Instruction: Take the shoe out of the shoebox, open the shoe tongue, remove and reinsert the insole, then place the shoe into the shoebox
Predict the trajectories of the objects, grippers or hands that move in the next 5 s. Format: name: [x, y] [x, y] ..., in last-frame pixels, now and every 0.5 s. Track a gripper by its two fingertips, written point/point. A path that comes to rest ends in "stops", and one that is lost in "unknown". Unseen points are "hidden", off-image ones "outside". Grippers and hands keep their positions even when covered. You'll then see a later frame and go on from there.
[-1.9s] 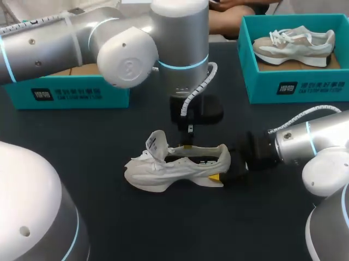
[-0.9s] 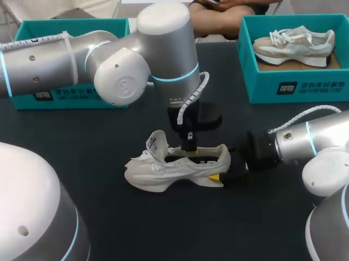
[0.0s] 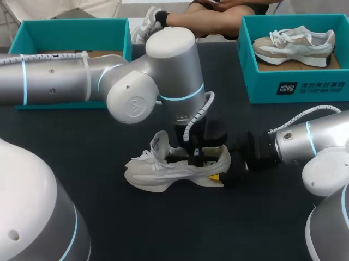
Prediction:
black and blue insole: [178, 165] [178, 165] [178, 165] [178, 165] [178, 164] [178, 161] [183, 157] [190, 156] stops
robot's left gripper: [201, 171]/[201, 171] [199, 174]/[199, 174] [195, 171]/[195, 178] [193, 175]/[193, 176] [188, 169]/[188, 169] [181, 157]/[181, 157] [186, 155]/[186, 155] [199, 152]/[199, 153] [203, 152]/[202, 162] [203, 151]/[204, 164] [204, 153]/[206, 165]

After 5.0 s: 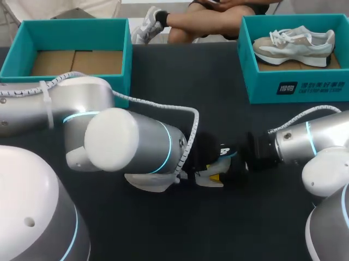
black and blue insole: [192, 157] [192, 156] [196, 155] [198, 145] [196, 129] [193, 114] [194, 107] [198, 106] [201, 105] [205, 107] [204, 108]
robot's left gripper: [204, 153]/[206, 165] [204, 152]/[205, 161] [208, 157]/[208, 159] [212, 145]/[212, 146] [215, 126]/[215, 128] [212, 106]/[212, 107] [195, 101]/[195, 102] [201, 94]/[200, 96] [206, 89]/[205, 90] [211, 85]/[210, 85] [206, 81]/[206, 80]

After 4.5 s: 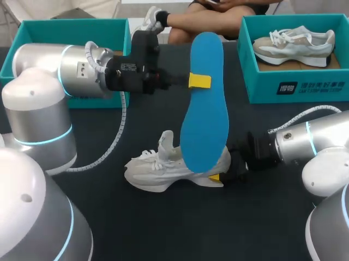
robot's right gripper: [210, 180]/[210, 160] [210, 180]/[210, 160] [210, 180]/[210, 160] [210, 180]/[210, 160] [210, 180]/[210, 160] [214, 179]/[214, 155] [221, 176]/[223, 151] [222, 170]/[224, 144] [226, 168]/[228, 141] [223, 165]/[223, 138] [214, 165]/[215, 139]

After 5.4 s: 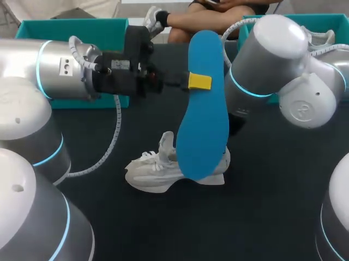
white and beige sneaker: [177, 167] [177, 167] [176, 168] [176, 162] [180, 149] [183, 144] [183, 146] [182, 151] stops
robot's right gripper: [206, 163]/[207, 137] [195, 165]/[196, 141] [192, 163]/[193, 156] [194, 160]/[194, 160] [199, 154]/[200, 153] [203, 151]/[204, 151] [196, 158]/[197, 158] [195, 163]/[196, 163] [193, 164]/[197, 164] [184, 153]/[206, 158] [193, 140]/[213, 148]

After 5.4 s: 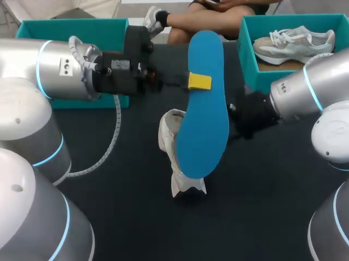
black and blue insole: [203, 109] [203, 109] [198, 103] [182, 91] [169, 88] [166, 89] [167, 97] [164, 98] [166, 109] [177, 116] [190, 115]
robot's left gripper: [211, 85]/[211, 85] [211, 85]/[211, 85] [211, 85]/[210, 85] [186, 78]/[186, 79] [177, 85]/[177, 87] [170, 91]/[170, 93] [169, 100]/[169, 102] [169, 104]/[169, 105] [163, 121]/[163, 122] [179, 126]/[179, 127] [194, 127]/[193, 128]
robot's right gripper: [192, 131]/[210, 144] [201, 115]/[212, 131] [206, 105]/[215, 124] [207, 105]/[216, 124] [207, 106]/[216, 124] [207, 105]/[215, 124] [206, 105]/[215, 124] [207, 103]/[216, 122] [208, 96]/[213, 117] [196, 98]/[199, 112] [191, 99]/[193, 110]

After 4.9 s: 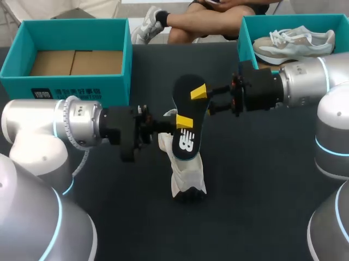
black and blue insole: [189, 116] [191, 114] [193, 115] [194, 123] [193, 127] [191, 129] stops
robot's left gripper: [192, 127]/[192, 128] [194, 129]/[194, 130] [194, 126]/[194, 132] [172, 107]/[169, 132] [175, 93]/[159, 121] [181, 93]/[158, 119] [188, 92]/[158, 114] [200, 96]/[165, 108] [201, 98]/[166, 103] [204, 98]/[169, 102] [209, 93]/[173, 100]
robot's right gripper: [191, 100]/[194, 110] [191, 101]/[192, 105] [192, 104]/[192, 105] [196, 112]/[196, 113] [194, 116]/[194, 117] [191, 118]/[191, 119] stops

